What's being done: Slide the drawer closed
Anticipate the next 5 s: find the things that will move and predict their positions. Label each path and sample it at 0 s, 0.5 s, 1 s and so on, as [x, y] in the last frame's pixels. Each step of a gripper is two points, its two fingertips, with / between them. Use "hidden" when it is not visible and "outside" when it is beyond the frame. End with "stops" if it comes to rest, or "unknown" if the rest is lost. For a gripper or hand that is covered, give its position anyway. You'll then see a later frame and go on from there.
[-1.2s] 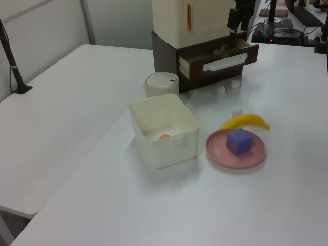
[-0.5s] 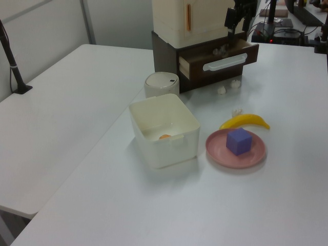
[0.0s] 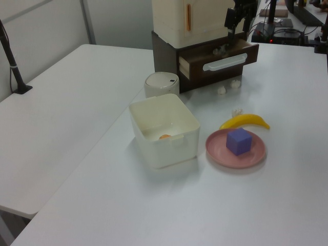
dark wooden drawer with white handle: [216, 56] [216, 56] [216, 56] [216, 56] [216, 56] [216, 56] [216, 56] [214, 54] [208, 48] [206, 47] [206, 47]
gripper: [245, 31]/[231, 38] [256, 33]/[243, 42] [255, 36]/[246, 42] [252, 39]/[247, 42] [250, 43]/[250, 43] [241, 60]/[240, 60] [237, 74]/[237, 74] [225, 78]/[225, 78] [217, 62]/[217, 62] [218, 60]/[218, 60] [237, 58]/[237, 58]

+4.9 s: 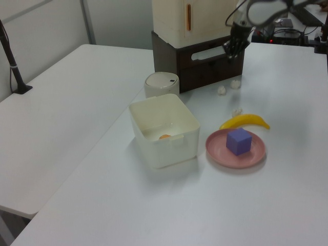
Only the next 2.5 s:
gripper: [232, 61]/[232, 61] [252, 43]/[252, 43] [247, 34]/[246, 35] [247, 27]/[247, 34] [252, 24]/[250, 32] [255, 24]/[243, 29]

